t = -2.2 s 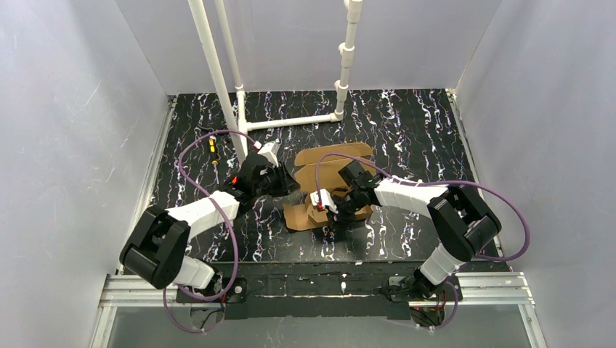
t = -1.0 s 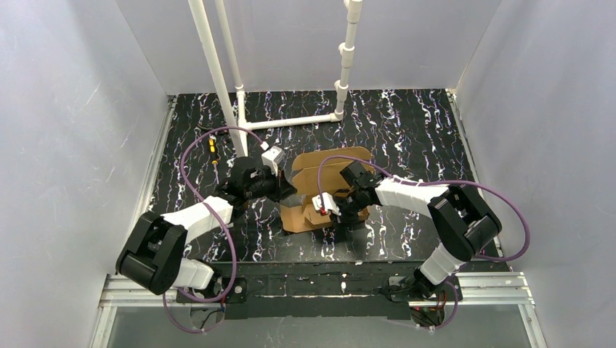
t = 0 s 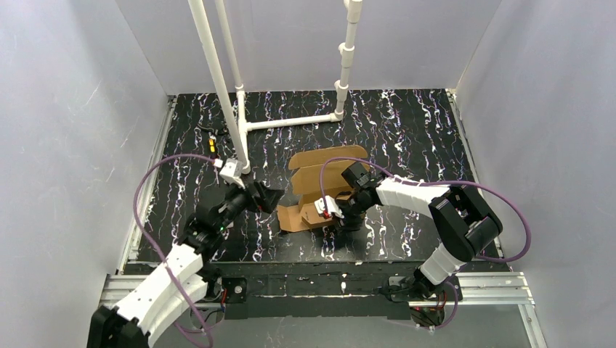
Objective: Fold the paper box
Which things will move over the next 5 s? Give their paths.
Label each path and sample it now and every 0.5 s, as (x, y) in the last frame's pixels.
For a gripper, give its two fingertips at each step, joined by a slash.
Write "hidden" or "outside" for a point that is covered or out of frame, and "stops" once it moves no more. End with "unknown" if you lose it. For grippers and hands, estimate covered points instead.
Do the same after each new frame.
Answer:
robot's left gripper: (262, 183)/(282, 190) (290, 190)/(294, 191) (296, 185)/(297, 185) (295, 188)/(297, 188) (295, 190)/(297, 190) (291, 181)/(297, 181) (274, 208)/(281, 207) (276, 230)/(283, 227) (283, 224)/(283, 224) (293, 216)/(293, 216) (306, 211)/(306, 211)

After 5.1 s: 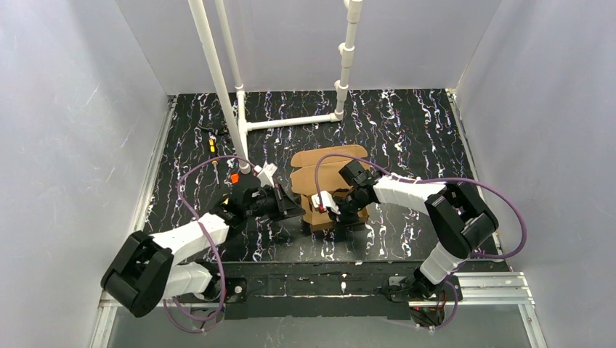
robot's left gripper: (305, 212)/(305, 212) (306, 211)/(308, 211) (286, 206)/(292, 204) (264, 217)/(269, 214) (269, 228)/(271, 226) (280, 223)/(280, 223) (293, 212)/(293, 212) (302, 210)/(304, 209) (303, 212)/(309, 209) (309, 214)/(313, 211) (310, 212)/(315, 211)

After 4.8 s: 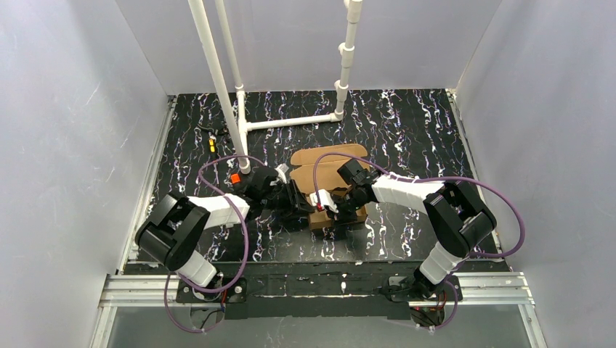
brown cardboard box: (331, 185) (331, 185) (332, 184) (330, 183) (329, 182) (329, 182) (326, 181) (321, 180) (318, 178) stops
robot's left gripper: (309, 213)/(314, 211) (310, 213)/(312, 212) (306, 208)/(306, 208) (298, 199)/(299, 199) (294, 199)/(301, 201) (296, 200)/(296, 200) (287, 194)/(299, 196) (292, 196)/(296, 196) (288, 198)/(290, 198) (272, 196)/(291, 197) (275, 198)/(290, 196)
robot's right gripper: (333, 226)/(332, 225) (332, 226)/(332, 225) (333, 232)/(329, 219) (344, 225)/(337, 205) (351, 219)/(345, 198) (351, 219)/(345, 199) (351, 219)/(345, 199) (351, 219)/(345, 199) (351, 219)/(345, 199) (351, 199)/(353, 179) (350, 168)/(364, 164)

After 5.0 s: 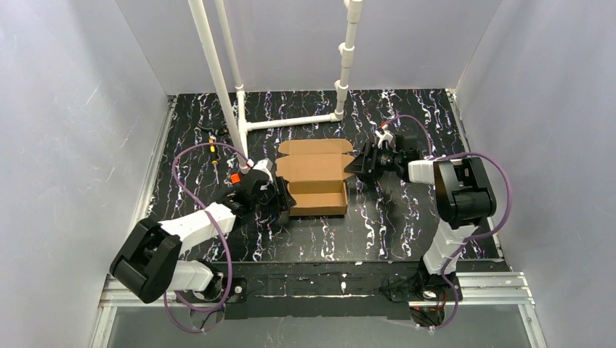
brown cardboard box: (316, 176) (314, 176) (321, 176) (322, 187) (324, 193) (323, 191) (320, 185) stops
robot's left gripper: (282, 203)/(294, 202) (283, 202)/(295, 201) (267, 196)/(286, 194) (268, 193)/(286, 195) (283, 192)/(291, 191) (290, 187)/(290, 187) (287, 180)/(288, 180) (253, 173)/(276, 176) (224, 208)/(245, 202) (225, 211)/(234, 207) (226, 212)/(230, 210)
robot's right gripper: (345, 168)/(356, 171) (340, 157)/(341, 157) (349, 157)/(349, 157) (348, 164)/(348, 164) (349, 168)/(349, 168) (348, 166)/(349, 164) (352, 171)/(355, 161) (363, 179)/(366, 167) (364, 181)/(367, 168) stops

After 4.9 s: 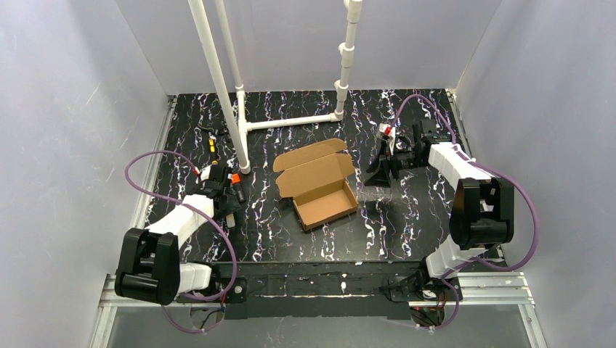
yellow highlighter: (229, 211) (232, 211) (259, 210) (312, 191) (332, 204) (335, 211) stops
black highlighter with orange cap: (238, 188) (238, 188) (238, 188) (238, 188) (238, 188) (238, 188) (238, 188) (238, 188) (236, 188) (237, 188) (270, 195)
robot's left gripper: (225, 212)/(232, 209) (230, 212)/(234, 210) (260, 210)/(262, 208) (318, 190)/(320, 192) (312, 180)/(326, 190) (253, 198)/(272, 200) (230, 201)/(248, 192) (231, 197)/(243, 193) (233, 192)/(236, 190) (243, 200)/(247, 198) (280, 198)/(283, 199)

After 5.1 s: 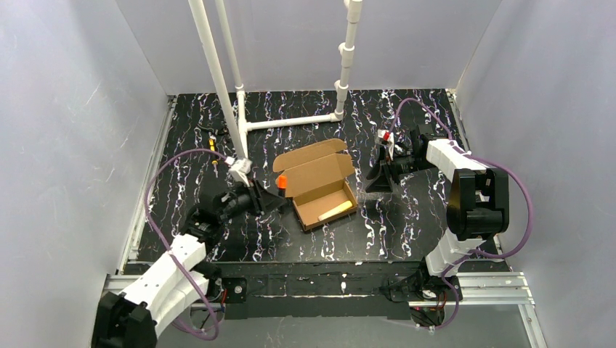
brown cardboard box: (317, 184) (317, 184) (317, 184) (317, 184) (317, 184) (317, 184) (317, 184) (320, 186) (324, 196) (335, 193) (338, 188)
yellow highlighter: (335, 211) (335, 211) (335, 211) (335, 211) (335, 211) (335, 211) (335, 211) (337, 211) (338, 224) (348, 221) (350, 218)
black highlighter with orange cap: (282, 193) (307, 196) (319, 202) (318, 207) (318, 207) (318, 207) (318, 207) (320, 207) (321, 217) (331, 214) (334, 211)
robot's left gripper: (282, 199)/(284, 200) (316, 188)/(319, 190) (298, 177)/(318, 192) (272, 191)/(292, 198) (251, 197)/(263, 195) (254, 200)/(261, 199) (267, 190)/(272, 190) (284, 187)/(290, 188) (285, 185)/(292, 186) (284, 188)/(293, 189) (291, 180)/(303, 183)
robot's right gripper: (366, 190)/(367, 178) (367, 190)/(368, 178) (368, 193)/(369, 181) (374, 190)/(376, 175) (372, 165)/(376, 158) (355, 163)/(357, 162) (347, 165)/(348, 164) (343, 169)/(345, 165) (349, 176)/(352, 170) (360, 175)/(364, 167) (361, 171)/(367, 164)

